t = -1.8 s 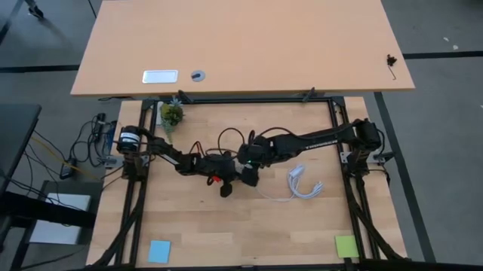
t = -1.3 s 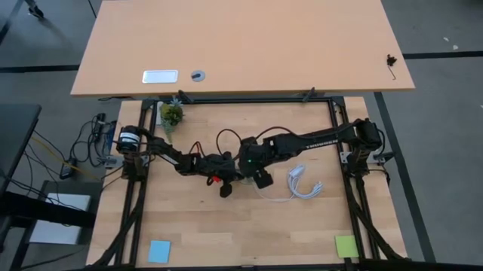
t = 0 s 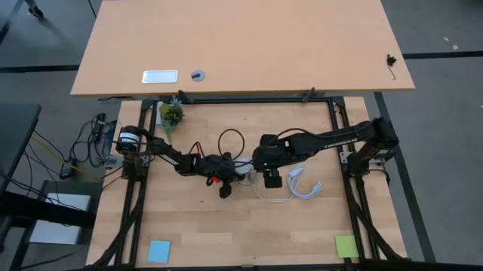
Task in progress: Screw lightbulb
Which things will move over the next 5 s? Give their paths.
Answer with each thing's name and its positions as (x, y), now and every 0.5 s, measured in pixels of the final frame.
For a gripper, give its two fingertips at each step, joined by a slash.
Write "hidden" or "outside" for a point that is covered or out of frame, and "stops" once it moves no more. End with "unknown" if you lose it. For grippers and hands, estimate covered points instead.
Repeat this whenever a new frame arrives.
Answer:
white light bulb: (243, 166) (243, 166) (243, 166) (243, 165) (243, 164) (243, 164) (243, 164) (243, 163) (246, 159) (257, 154) (259, 155)
robot's right gripper: (262, 172)/(261, 159) (251, 179)/(252, 170) (250, 173)/(253, 162) (248, 173)/(250, 159) (248, 172)/(250, 158) (248, 172)/(250, 158) (240, 175)/(242, 161) (240, 170)/(241, 162) (243, 166)/(244, 158) (257, 164)/(260, 158) (260, 161)/(263, 155)

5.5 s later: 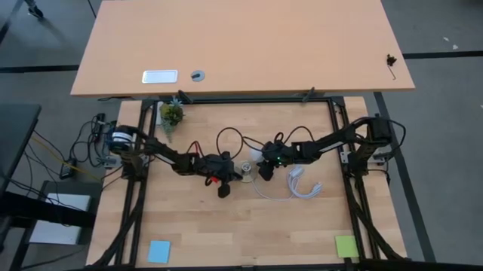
white light bulb: (258, 155) (258, 155) (258, 154) (257, 154) (268, 148) (273, 148) (275, 148) (269, 151) (263, 153) (257, 155) (257, 154)
robot's left gripper: (242, 178)/(242, 178) (240, 177)/(240, 177) (238, 177)/(238, 177) (238, 172)/(238, 172) (236, 177)/(236, 177) (237, 180)/(237, 180) (222, 173)/(222, 173) (204, 168)/(204, 168) (193, 165)/(193, 165) (193, 165)/(193, 165) (193, 154)/(193, 154)
robot's right gripper: (257, 164)/(261, 159) (256, 164)/(261, 156) (256, 164)/(261, 153) (260, 163)/(261, 157) (266, 170)/(266, 170) (277, 173)/(277, 173) (291, 165)/(291, 165) (301, 158)/(301, 157) (312, 153)/(312, 152) stops

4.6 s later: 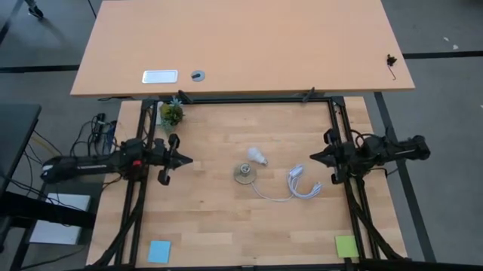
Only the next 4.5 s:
white light bulb: (257, 155) (257, 154) (265, 149) (269, 148) (272, 148) (266, 149) (260, 152) (257, 154) (260, 152) (266, 149)
robot's left gripper: (193, 162)/(193, 162) (193, 154)/(193, 154) (192, 151)/(192, 151) (193, 154)/(193, 154) (194, 153)/(194, 153) (193, 144)/(193, 144) stops
robot's right gripper: (310, 157)/(310, 157) (309, 154)/(309, 154) (302, 156)/(302, 156) (302, 155)/(302, 155) (300, 152)/(300, 152) stops

